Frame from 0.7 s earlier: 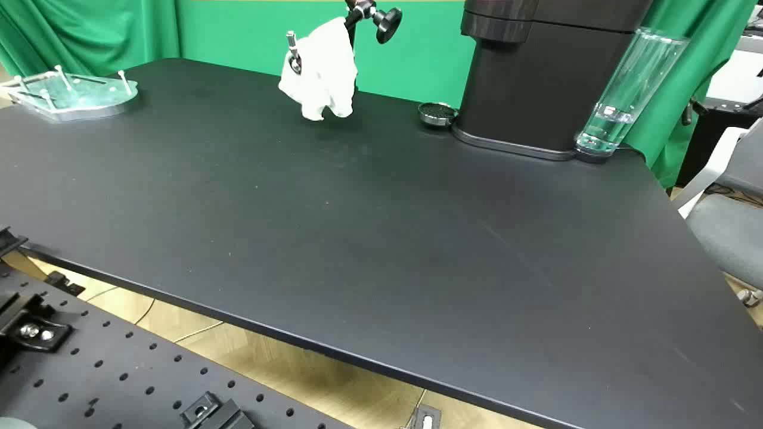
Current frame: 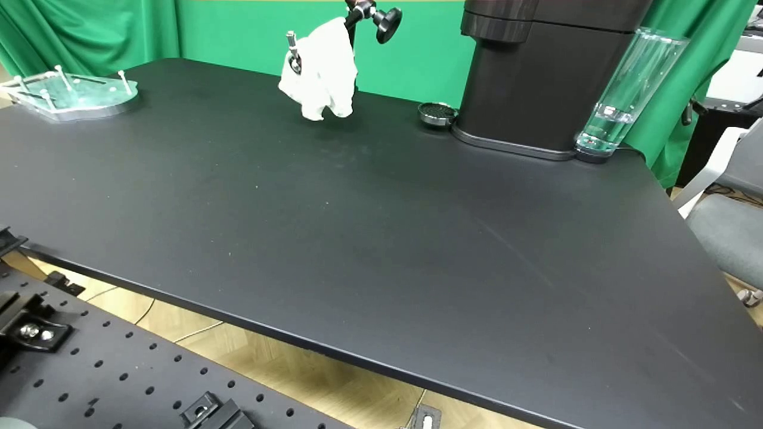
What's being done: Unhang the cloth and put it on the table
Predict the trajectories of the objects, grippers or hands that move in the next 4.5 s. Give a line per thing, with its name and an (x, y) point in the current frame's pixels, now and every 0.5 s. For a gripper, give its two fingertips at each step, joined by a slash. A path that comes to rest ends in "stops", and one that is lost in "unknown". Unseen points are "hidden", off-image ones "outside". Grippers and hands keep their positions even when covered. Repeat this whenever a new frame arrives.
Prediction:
white cloth: (322, 72) (322, 72) (322, 72) (322, 72) (322, 72) (323, 71) (332, 86) (349, 114) (365, 143) (367, 176)
black two-finger gripper: outside outside (290, 17)/(350, 8) (299, 63)/(353, 47) (301, 80)/(340, 66) (314, 85)/(329, 80) (329, 92)/(335, 92) (342, 106)/(350, 109) (355, 120)/(364, 125) (318, 138)/(348, 145)

